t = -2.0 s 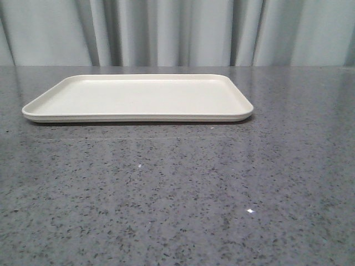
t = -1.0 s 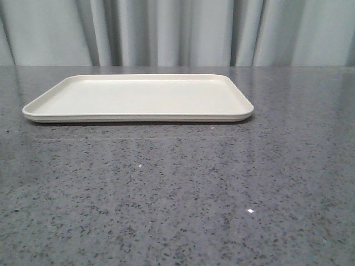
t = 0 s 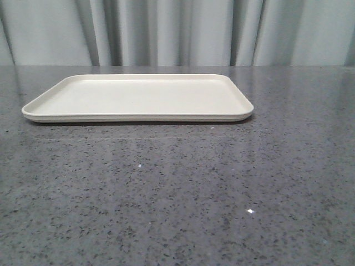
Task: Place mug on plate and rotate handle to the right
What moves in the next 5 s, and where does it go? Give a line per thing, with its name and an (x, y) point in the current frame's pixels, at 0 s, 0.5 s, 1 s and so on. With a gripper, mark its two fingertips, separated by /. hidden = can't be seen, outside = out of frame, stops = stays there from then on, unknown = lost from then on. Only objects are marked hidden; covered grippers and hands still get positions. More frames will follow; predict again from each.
white smiley mug with black handle: hidden hidden hidden hidden hidden hidden (6, 17) (65, 24) (115, 41) (134, 61) (145, 73)

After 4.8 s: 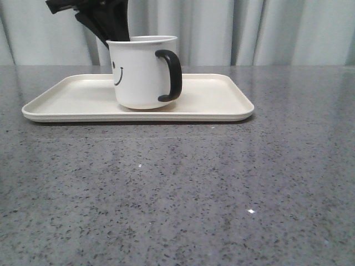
left gripper: (113, 52)/(124, 51) (115, 58)/(127, 56) (117, 58)/(133, 54) (115, 37)/(144, 33) outside outside outside outside outside outside outside

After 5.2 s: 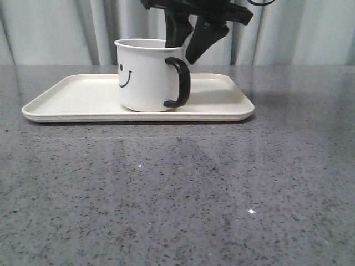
white smiley mug with black handle: (152, 75) (161, 71) (160, 42) (155, 58) (152, 71) (151, 72) (149, 74) (147, 76) stops
right gripper: (171, 59)/(190, 63) (177, 52)/(185, 53) (161, 17)/(168, 17) (155, 35)/(163, 35) (151, 50)/(159, 49) (149, 50)/(157, 50) (148, 53)/(156, 52) (146, 53)/(153, 49) (153, 25)/(158, 24) outside outside

